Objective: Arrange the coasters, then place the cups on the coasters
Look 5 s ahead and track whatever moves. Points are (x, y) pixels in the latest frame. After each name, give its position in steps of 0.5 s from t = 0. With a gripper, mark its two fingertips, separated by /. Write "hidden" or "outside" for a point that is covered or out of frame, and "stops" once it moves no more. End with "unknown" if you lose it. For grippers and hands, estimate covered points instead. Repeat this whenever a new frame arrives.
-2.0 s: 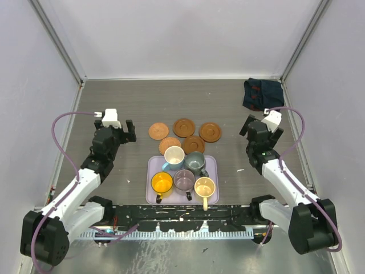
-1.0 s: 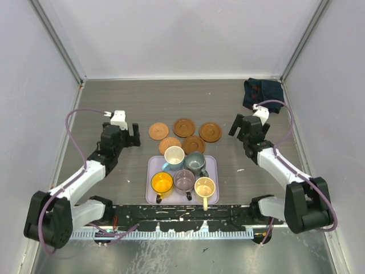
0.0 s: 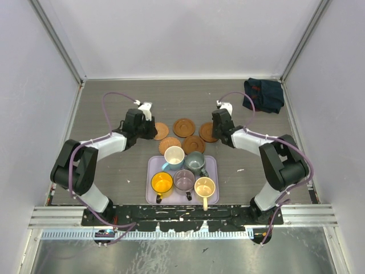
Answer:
light orange woven coaster: (159, 131) (159, 131) (159, 131) (155, 128) (146, 125) (143, 124) hidden (143, 124) (143, 124) hidden (141, 124)
light orange woven coaster: (169, 146) (169, 146) (169, 146) (169, 146) (169, 146) (169, 146) (169, 146) (169, 146) (168, 142) (166, 135) (163, 126)
brown wooden coaster: (193, 145) (193, 145) (193, 145) (193, 145) (193, 145) (193, 145) (193, 145) (193, 145) (195, 143) (202, 138) (209, 128)
brown wooden coaster: (210, 132) (210, 132) (211, 132) (225, 130) (232, 128) stops
robot's left gripper: (154, 132)/(157, 132) (156, 131)/(157, 131) (160, 136)/(160, 136) (154, 131)/(154, 131) (143, 127)/(144, 127) (139, 122)/(147, 122) (159, 142)/(162, 142) (168, 147)/(171, 147) (168, 144)/(171, 145) (165, 136)/(168, 137) (162, 127)/(165, 128)
robot's right gripper: (215, 132)/(218, 132) (212, 131)/(212, 131) (214, 129)/(214, 129) (228, 127)/(228, 127) (236, 125)/(236, 125) (228, 114)/(232, 115) (203, 130)/(203, 130) (191, 143)/(191, 143) (194, 140)/(194, 140) (205, 135)/(205, 135) (212, 124)/(212, 124)

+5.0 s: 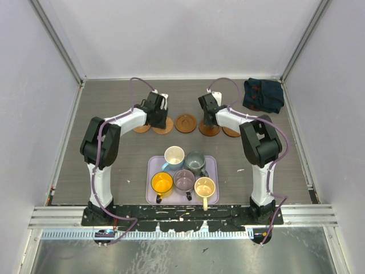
light orange woven coaster: (163, 126) (161, 122) (160, 122) (156, 122) (156, 122) (159, 122) (160, 123) (160, 123) (159, 123) stops
robot's left gripper: (162, 127)/(165, 127) (160, 124)/(163, 124) (159, 124)/(163, 124) (155, 123)/(159, 124) (156, 124)/(160, 124) (159, 125)/(163, 125) (160, 125)/(163, 125) (159, 125)/(163, 125) (158, 124)/(161, 125) stops
robot's right gripper: (212, 124)/(212, 124) (211, 121)/(211, 121) (211, 121)/(211, 121) (211, 121)/(211, 121) (206, 121)/(206, 121) (205, 121)/(205, 121) (204, 121)/(205, 121) (205, 121)/(205, 121) (207, 122)/(207, 122) (209, 124)/(209, 124) (210, 124)/(210, 124)

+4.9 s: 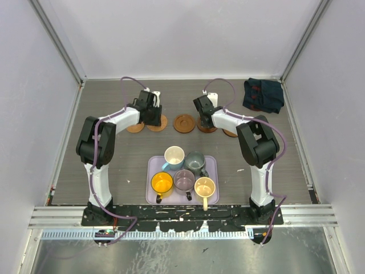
robot's left gripper: (155, 124)/(160, 125) (153, 124)/(160, 124) (153, 117)/(164, 118) (154, 123)/(159, 124) (154, 124)/(158, 124) (156, 123)/(160, 124) (157, 124)/(162, 124) (155, 122)/(164, 123) (151, 115)/(161, 116) (148, 118)/(159, 119) (147, 118)/(157, 119)
robot's right gripper: (210, 124)/(210, 124) (212, 125)/(212, 125) (216, 115)/(216, 115) (237, 131)/(237, 131) (238, 134)/(238, 134) (235, 135)/(235, 135) (233, 139)/(233, 139) (231, 139)/(231, 139) (229, 136)/(229, 136) stops

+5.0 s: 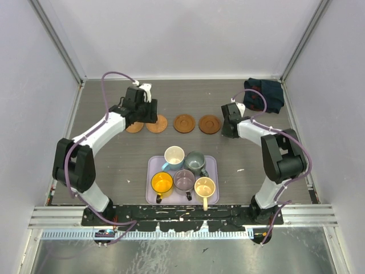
robot's left gripper: (146, 117)/(157, 118) (130, 111)/(148, 113) (121, 120)/(139, 122) (120, 130)/(139, 131) (113, 136)/(134, 135) (115, 142)/(135, 140) (114, 145)/(134, 142) (112, 146)/(133, 143) (114, 151)/(134, 148) (118, 153)/(137, 150) (119, 154)/(138, 151)
robot's right gripper: (227, 135)/(227, 135) (237, 106)/(248, 110) (243, 104)/(255, 109) (247, 99)/(258, 104) (241, 105)/(252, 110) (227, 125)/(230, 126) (228, 122)/(242, 126) (244, 120)/(263, 129) (232, 133)/(247, 137) (213, 151)/(226, 151) (204, 171)/(217, 167)

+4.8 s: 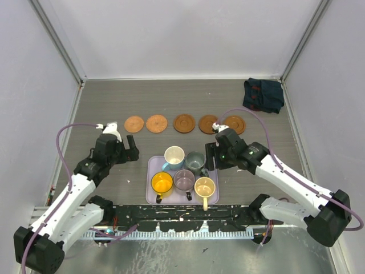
grey-green mug: (196, 163) (196, 163) (196, 163) (196, 162) (197, 162) (199, 153) hidden hidden hidden (238, 118) (237, 119)
robot's left gripper: (119, 154)/(138, 151) (119, 154)/(138, 151) (119, 154)/(138, 151) (119, 154)/(138, 151) (119, 154)/(138, 151) (119, 153)/(138, 151) (120, 152)/(139, 149) (121, 150)/(140, 147) (123, 147)/(142, 145) stops
robot's right gripper: (206, 166)/(219, 164) (201, 175)/(214, 171) (201, 173)/(211, 169) (202, 173)/(209, 171) (202, 174)/(206, 172) (203, 166)/(207, 165) (209, 154)/(213, 153) (221, 135)/(225, 135) (242, 127)/(246, 127) (237, 128)/(241, 128) (237, 128)/(241, 127)

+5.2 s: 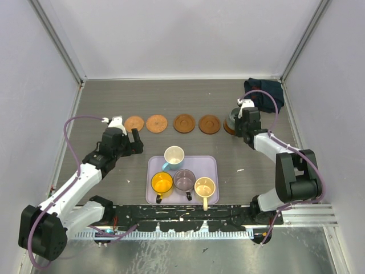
robot's right gripper: (237, 129)/(241, 129) (237, 129)/(241, 128) (237, 129)/(241, 128) (237, 128)/(240, 128) (235, 125)/(242, 125) (237, 122)/(246, 122) (229, 127)/(238, 127) (215, 156)/(224, 155) (214, 174)/(224, 173) (207, 190)/(220, 185) (202, 194)/(218, 186)

